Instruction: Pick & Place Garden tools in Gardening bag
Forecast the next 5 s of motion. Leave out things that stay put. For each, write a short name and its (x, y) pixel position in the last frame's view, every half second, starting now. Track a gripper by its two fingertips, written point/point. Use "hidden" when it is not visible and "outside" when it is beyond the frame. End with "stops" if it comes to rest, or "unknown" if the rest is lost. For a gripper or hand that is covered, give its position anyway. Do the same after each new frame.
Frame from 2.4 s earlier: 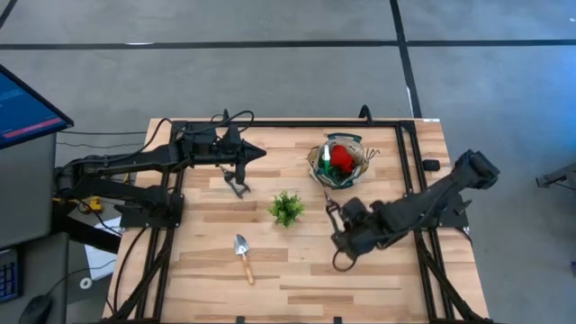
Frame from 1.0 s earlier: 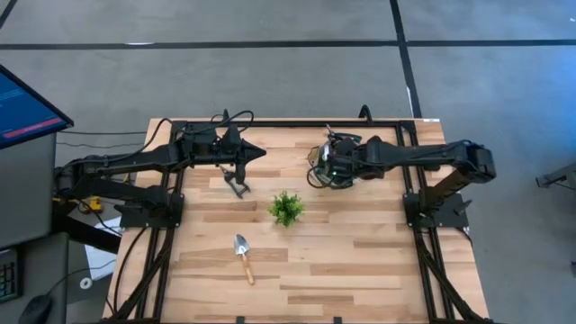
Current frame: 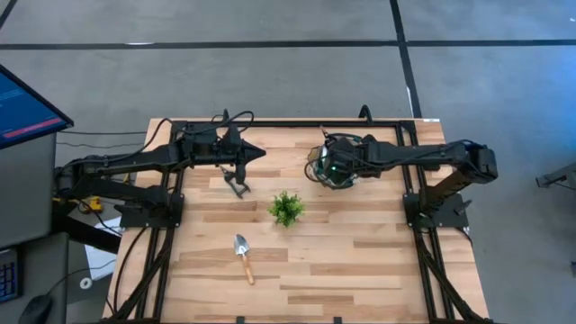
canvas gardening bag: (338, 163) (339, 163) (339, 164) (339, 164) (339, 164) (339, 164) (339, 164) (339, 164) (339, 164) (338, 171) (341, 185)
robot's right gripper: (344, 155)/(345, 155) (348, 162)/(349, 161) (349, 166)/(352, 163) (342, 162)/(351, 153) (337, 172)/(341, 165) (334, 195)/(336, 189) (328, 183)/(331, 178) (329, 178)/(332, 174) (326, 178)/(329, 174) (327, 188)/(327, 188) (353, 215)/(353, 215)

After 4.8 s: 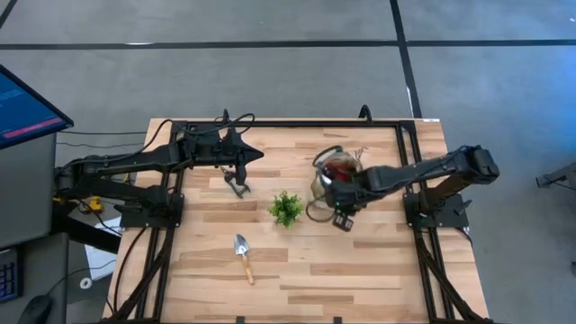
canvas gardening bag: (337, 178) (347, 195) (348, 197) (356, 195) (356, 195) (356, 195) (356, 195) (356, 195) (356, 195) (353, 192) (339, 185)
robot's right gripper: (341, 208)/(341, 208) (366, 215)/(366, 215) (371, 203)/(372, 202) (372, 210)/(374, 207) (370, 216)/(375, 206) (368, 214)/(373, 205) (348, 215)/(348, 215) (387, 232)/(387, 232) (388, 211)/(388, 211) (382, 198)/(382, 198) (367, 182)/(367, 182)

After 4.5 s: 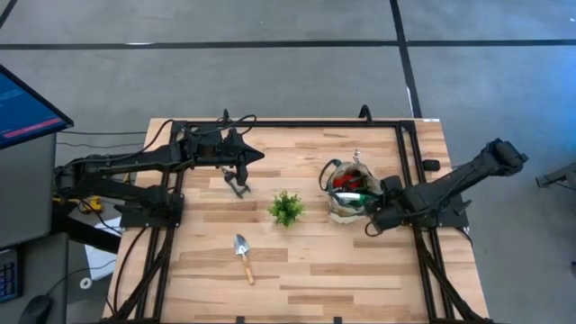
canvas gardening bag: (353, 192) (339, 185) stops
robot's right gripper: (382, 198)/(382, 198) (367, 182)/(367, 182) (374, 183)/(374, 183) (352, 188)/(352, 188) (341, 191)/(341, 191) (333, 193)/(333, 193) (325, 214)/(325, 214) (309, 209)/(309, 209) (326, 209)/(326, 209) (320, 217)/(320, 217) (309, 198)/(309, 198)

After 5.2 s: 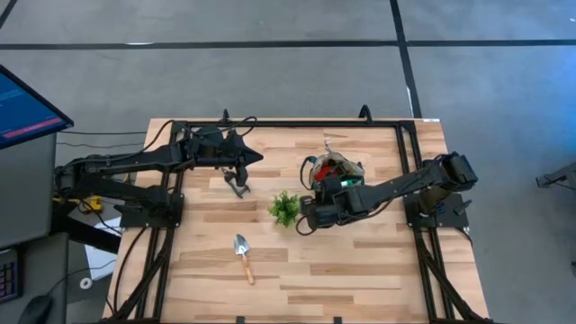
canvas gardening bag: (337, 182) (341, 178) (345, 175) stops
robot's left gripper: (263, 157)/(263, 157) (263, 157)/(263, 157) (263, 158)/(263, 158) (262, 158)/(262, 158) (262, 158)/(262, 158) (250, 159)/(250, 159) (233, 166)/(233, 166) (233, 166)/(233, 166) (233, 166)/(233, 166) (233, 166)/(233, 166) (236, 170)/(236, 170)
robot's right gripper: (317, 194)/(317, 194) (335, 203)/(335, 203) (351, 198)/(351, 198) (360, 189)/(360, 189) (353, 196)/(353, 196) (355, 192)/(355, 192) (346, 197)/(346, 197) (324, 191)/(324, 191) (318, 184)/(318, 184) (333, 181)/(333, 181) (341, 177)/(341, 177)

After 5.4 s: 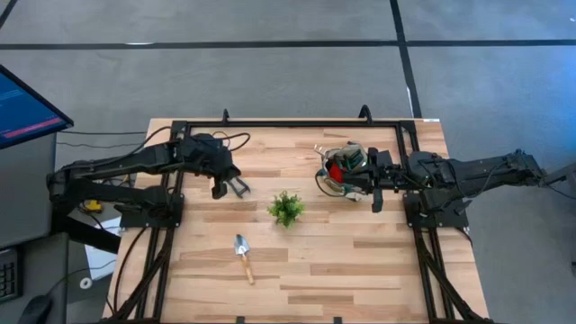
robot's left gripper: (240, 173)/(241, 174) (242, 184)/(242, 184) (241, 204)/(241, 204) (233, 235)/(233, 235) (248, 249)/(248, 249) (246, 263)/(245, 264) (247, 256)/(241, 263) (245, 259)/(239, 265) (248, 259)/(242, 265) stops
robot's right gripper: (341, 178)/(341, 178) (341, 179)/(341, 179) (341, 179)/(341, 179) (341, 178)/(341, 178) (336, 185)/(336, 185) (339, 197)/(339, 197) (339, 197)/(339, 197) (338, 192)/(338, 192) stops

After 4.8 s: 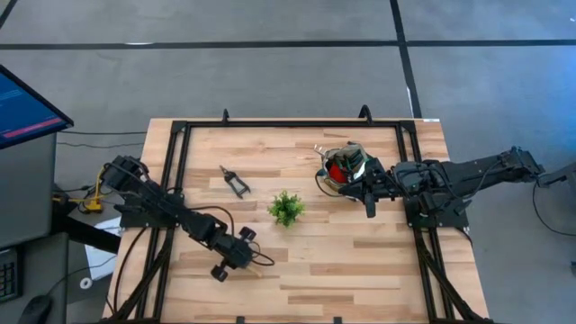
wooden-handled trowel: (241, 259) (236, 254) (239, 221) (252, 211) (265, 209) (269, 199) stops
robot's left gripper: (247, 262)/(246, 264) (243, 255)/(242, 257) (252, 225)/(251, 227) (261, 210)/(261, 212) (273, 207)/(273, 209) (282, 197)/(282, 199) (281, 195)/(281, 198) (277, 196)/(277, 199) (280, 197)/(280, 200) stops
robot's right gripper: (338, 191)/(338, 191) (338, 192)/(338, 192) (338, 195)/(338, 195) (341, 204)/(341, 204) (337, 197)/(337, 197) (320, 199)/(320, 199) (305, 201)/(305, 198) (295, 208)/(298, 191) (292, 206)/(294, 192) (293, 206)/(294, 197) (294, 205)/(294, 201)

